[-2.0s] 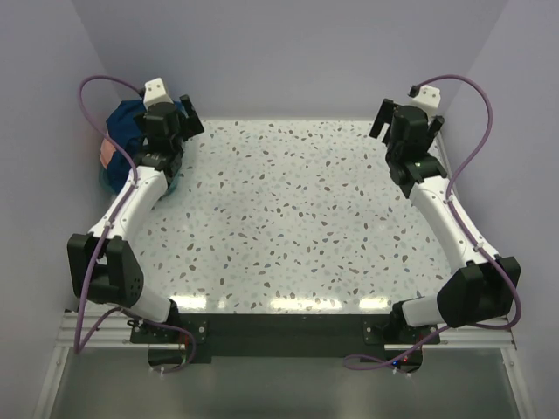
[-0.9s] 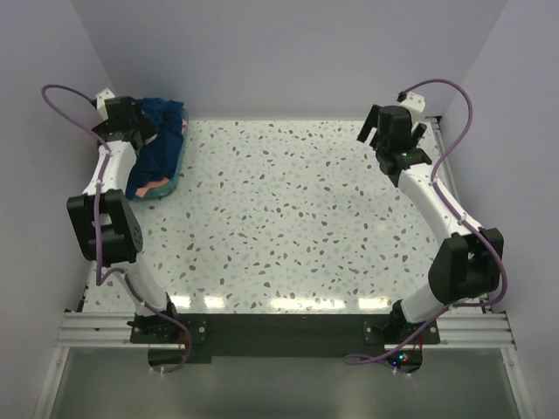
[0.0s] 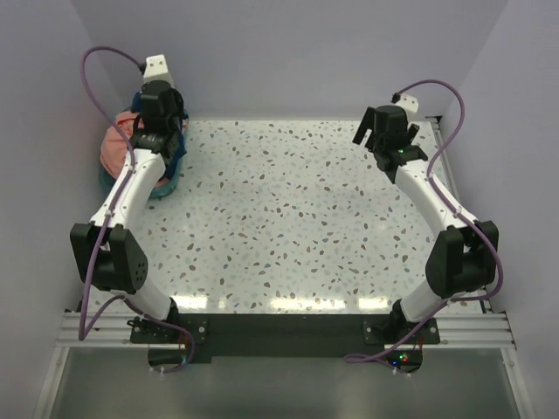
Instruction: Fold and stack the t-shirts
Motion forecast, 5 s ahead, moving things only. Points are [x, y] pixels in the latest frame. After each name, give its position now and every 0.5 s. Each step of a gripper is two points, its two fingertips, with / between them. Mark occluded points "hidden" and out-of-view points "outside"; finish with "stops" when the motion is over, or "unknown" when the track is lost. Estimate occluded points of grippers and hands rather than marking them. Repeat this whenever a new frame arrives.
navy blue t-shirt: [158, 138] [232, 95] [282, 153] [288, 181] [286, 186] [290, 181] [295, 170] [300, 167] [300, 167] [300, 167] [296, 166]
robot's left gripper: [169, 103]/[170, 102] [237, 30]/[238, 31] [248, 69]/[253, 69] [218, 166]/[237, 161] [209, 174]/[229, 171] [215, 165]/[234, 162] [223, 149]/[243, 147] [244, 176]/[265, 181] [253, 179]/[266, 183] [257, 183]/[263, 186] [253, 184]/[253, 184]
robot's right gripper: [364, 133]/[392, 144] [364, 131]/[392, 142] [365, 131]/[392, 142] [352, 168]/[376, 176] [355, 197]/[376, 203] [361, 191]/[364, 192] [369, 167]/[369, 167] [360, 173]/[378, 180] [357, 180]/[376, 187] [353, 186]/[371, 192] [346, 189]/[357, 193]

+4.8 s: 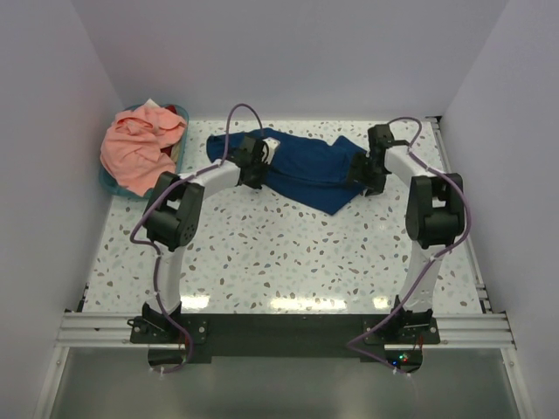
navy blue t-shirt: [300, 167] [290, 165] [291, 152] [286, 148] [281, 150] [281, 150] [281, 150] [287, 138] [294, 101] [290, 100] [294, 113]
robot's left gripper: [258, 184]/[258, 184] [223, 169]/[223, 169] [184, 146]/[184, 146] [187, 134]/[187, 134] [193, 136]/[193, 136] [193, 136]/[193, 136] [193, 136]/[193, 136] [194, 104]/[194, 104] [168, 35]/[168, 35] outside [191, 15]/[191, 15]
robot's right gripper: [347, 188]/[365, 194] [350, 188]/[350, 188] [367, 142]/[367, 142] [353, 148]/[367, 154] [340, 163]/[350, 167] [340, 170]/[348, 173] [344, 172]/[344, 172] [355, 128]/[355, 128] [411, 47]/[411, 47] [460, 5]/[460, 5] [405, 50]/[405, 50]

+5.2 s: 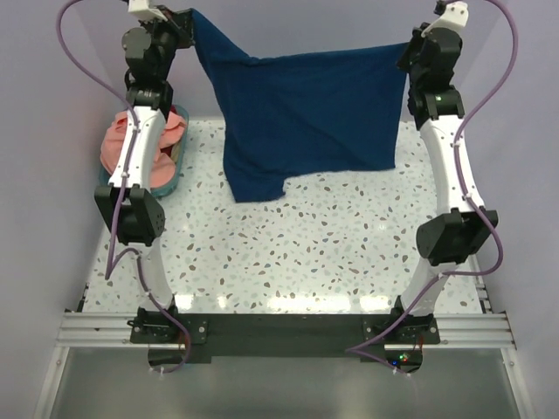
navy blue t-shirt: [300, 112] [310, 63] [295, 108] [314, 224] [320, 230] [321, 230] [312, 220] [303, 206] [300, 203] [300, 203] [298, 198]
robot's left gripper: [188, 8]/[188, 8] outside outside [219, 110]/[237, 106] [251, 136]/[270, 132] [259, 170]/[275, 164] [249, 158]/[266, 152] [242, 137]/[259, 132] [236, 136]/[255, 134] [235, 169]/[255, 167] [228, 163]/[247, 158]
robot's right gripper: [411, 42]/[411, 42] [467, 13]/[467, 13] [466, 21]/[466, 21] [384, 126]/[408, 137] [366, 150]/[390, 159] [353, 176]/[376, 185] [340, 168]/[362, 176] [327, 149]/[348, 157] [331, 159]/[354, 165] [334, 184]/[357, 189] [332, 183]/[355, 188]

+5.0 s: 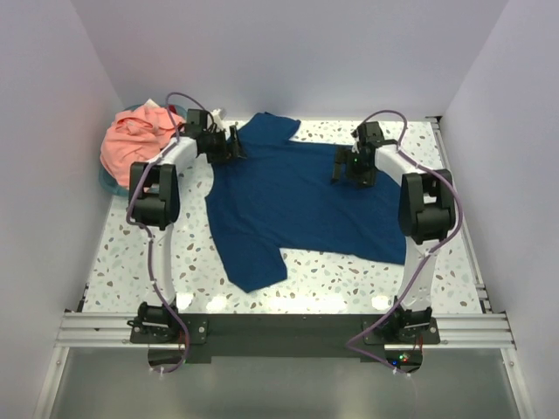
navy blue t-shirt: [298, 198] [295, 184] [294, 181] [294, 181] [294, 176] [294, 169] stops
robot's left gripper: [229, 161]/[247, 156] [232, 140]/[249, 137] [234, 141]/[252, 138] [231, 166]/[250, 163] [228, 167]/[248, 161] [232, 148]/[250, 143] [232, 147]/[250, 143] [225, 137]/[245, 133] [222, 149]/[243, 146] [216, 170]/[235, 167] [208, 204]/[227, 200]
robot's right gripper: [332, 182]/[355, 187] [325, 162]/[347, 167] [323, 161]/[345, 167] [327, 176]/[350, 181] [326, 184]/[349, 189] [322, 169]/[344, 173] [345, 183]/[368, 189] [371, 209]/[386, 214] [379, 218]/[390, 222] [380, 220]/[381, 220] [379, 220]/[380, 220]

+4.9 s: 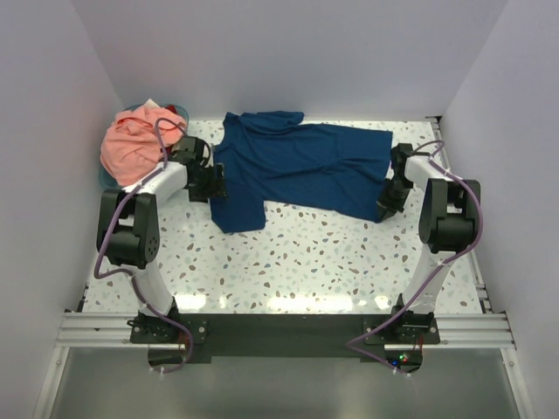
navy blue t-shirt: [294, 168] [294, 168] [294, 168] [294, 168] [294, 168] [294, 168] [295, 171] [296, 174] [295, 181] [295, 181] [295, 175]
robot's left gripper: [209, 202]/[227, 198] [213, 218]/[225, 215] [219, 214]/[219, 214] [209, 206]/[219, 203] [203, 229]/[213, 226] [200, 228]/[211, 225] [210, 224]/[210, 224] [207, 225]/[207, 225] [202, 233]/[202, 233] [209, 215]/[209, 215] [222, 160]/[222, 160]
robot's right gripper: [379, 220]/[380, 220] [379, 220]/[380, 220] [379, 220]/[380, 220] [379, 220]/[380, 220] [379, 220]/[380, 221] [379, 220]/[380, 221] [379, 222]/[379, 222] [381, 241]/[381, 241] [375, 253]/[376, 253] [378, 250]/[378, 250] [375, 222]/[375, 223]

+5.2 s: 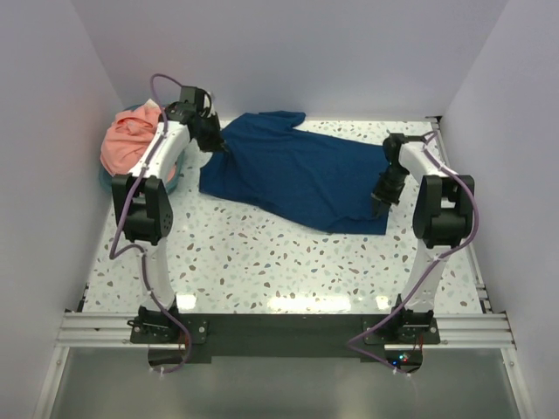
robot's left gripper: [227, 149]/[227, 149] [228, 134]/[228, 134] [229, 126]/[229, 126] [229, 122]/[229, 122] [230, 122]/[230, 122] [227, 119]/[235, 116] [220, 138]/[233, 133] [209, 165]/[223, 160] [208, 169]/[223, 164] [208, 175]/[223, 169] [207, 175]/[223, 169]
robot's right gripper: [375, 216]/[375, 217] [385, 204]/[386, 204] [389, 196]/[389, 196] [389, 192]/[389, 192] [388, 192]/[388, 192] [388, 187]/[393, 191] [387, 179]/[398, 190] [373, 214]/[382, 220] [380, 220]/[389, 226] [387, 223]/[392, 226] [388, 221]/[389, 223]

